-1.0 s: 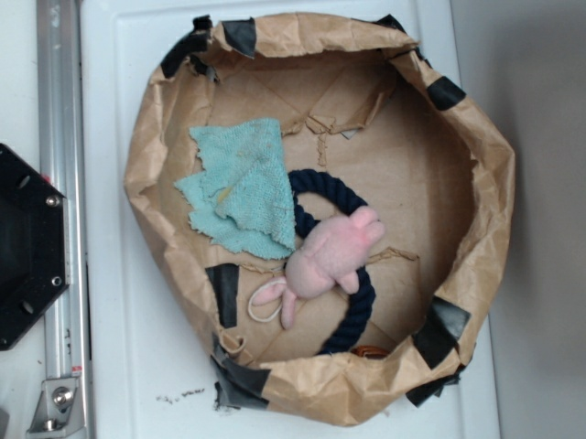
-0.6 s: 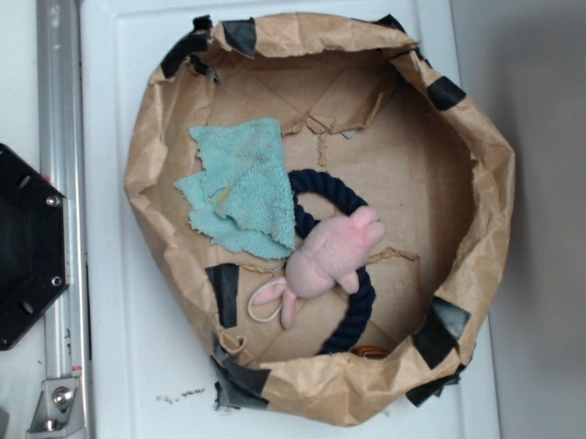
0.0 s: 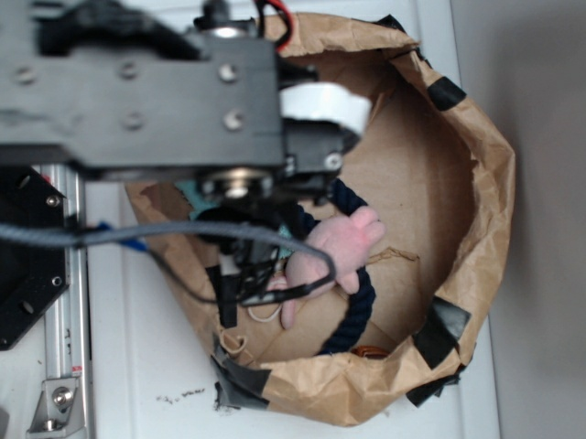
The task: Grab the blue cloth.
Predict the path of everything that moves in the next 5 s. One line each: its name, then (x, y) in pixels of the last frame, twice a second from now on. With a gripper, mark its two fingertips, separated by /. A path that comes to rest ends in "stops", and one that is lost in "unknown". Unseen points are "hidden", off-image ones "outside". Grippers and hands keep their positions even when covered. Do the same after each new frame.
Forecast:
robot's right gripper: (238, 138)/(252, 242) (248, 148)/(253, 234) (248, 159)/(248, 228) (209, 170)/(210, 206) (213, 176)/(213, 198) (247, 149)/(249, 171) (249, 117)/(252, 142) (265, 96)/(268, 126) (276, 134)/(275, 183) (271, 153)/(263, 237) (274, 156)/(265, 236)

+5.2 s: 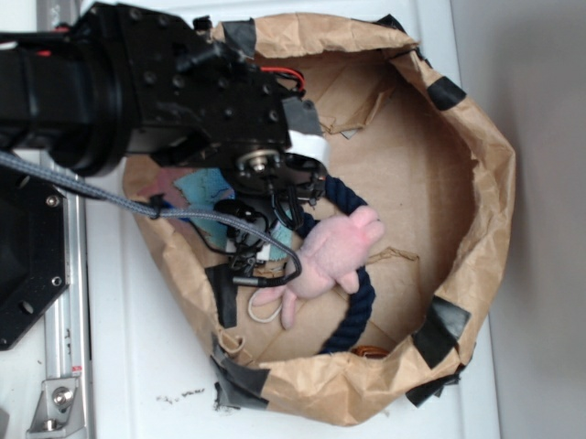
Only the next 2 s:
robot's right gripper: (274, 157)/(265, 236) (278, 157)/(270, 232) (274, 171)/(270, 213) (269, 180)/(267, 202) (267, 169)/(265, 196)

